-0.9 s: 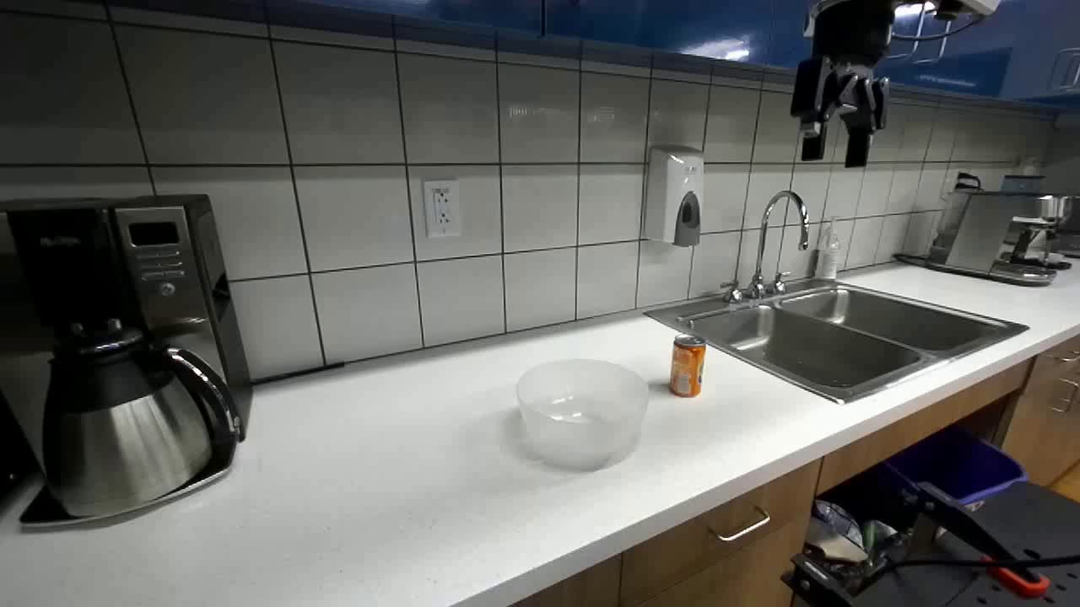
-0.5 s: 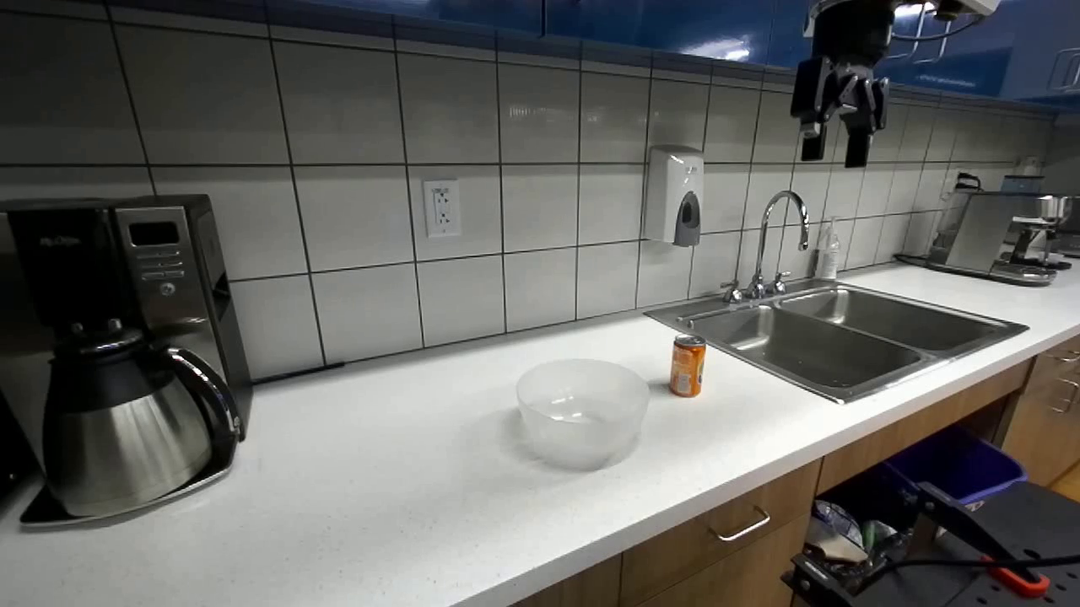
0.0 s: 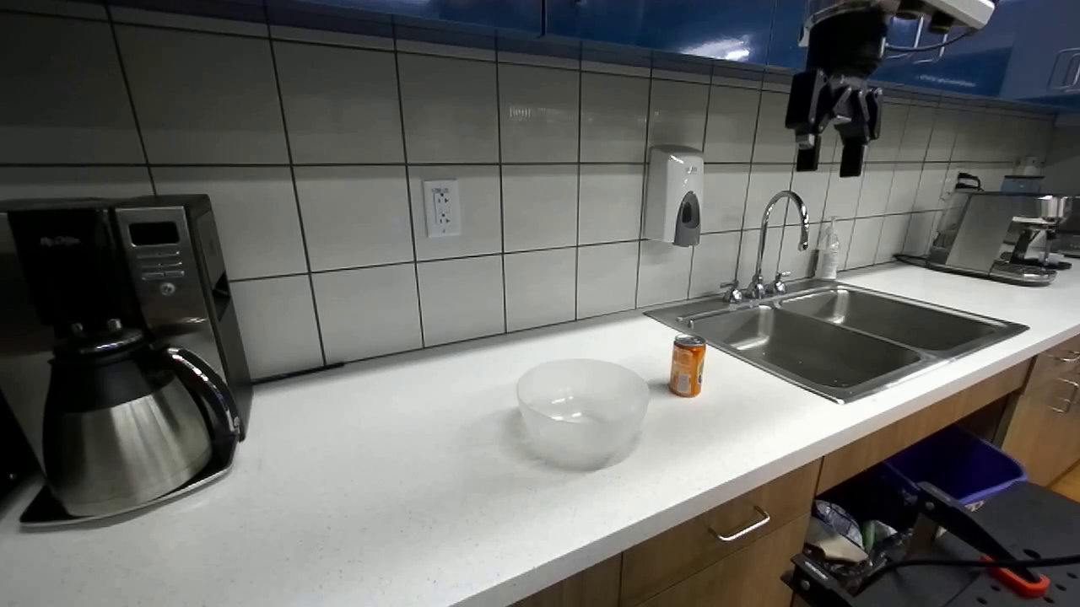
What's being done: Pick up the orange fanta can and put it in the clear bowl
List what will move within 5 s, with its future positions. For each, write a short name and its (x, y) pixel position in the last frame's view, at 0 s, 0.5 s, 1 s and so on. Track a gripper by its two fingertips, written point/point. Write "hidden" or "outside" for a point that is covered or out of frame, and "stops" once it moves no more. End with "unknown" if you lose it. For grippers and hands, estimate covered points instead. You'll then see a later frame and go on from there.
gripper: (847, 177)/(811, 173) (831, 225)/(795, 225) (809, 257)/(774, 262) (781, 271)/(747, 280) (756, 290)/(723, 301) (732, 311)/(699, 322) (713, 328)/(680, 340) (704, 339)/(671, 350) (705, 347)/(672, 359) (700, 354)/(678, 363) (703, 349)/(681, 356)

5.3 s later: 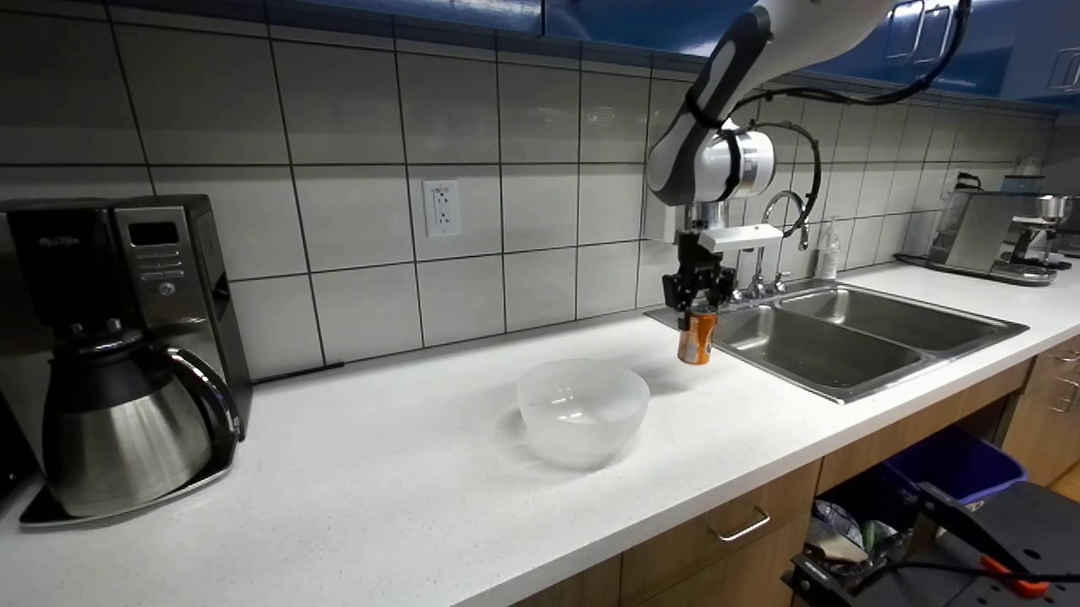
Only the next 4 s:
orange Fanta can: (697, 334) (703, 307) (673, 314) (645, 336) (619, 361) (607, 388) (596, 400) (587, 403) (587, 403)
gripper: (711, 324)/(687, 330) (719, 293)/(694, 298) (689, 302)/(664, 308) (650, 314)/(626, 321) (629, 343)/(607, 354) (614, 372)/(596, 385) (612, 381)/(596, 396) (616, 368)/(593, 391) (649, 321)/(624, 338)

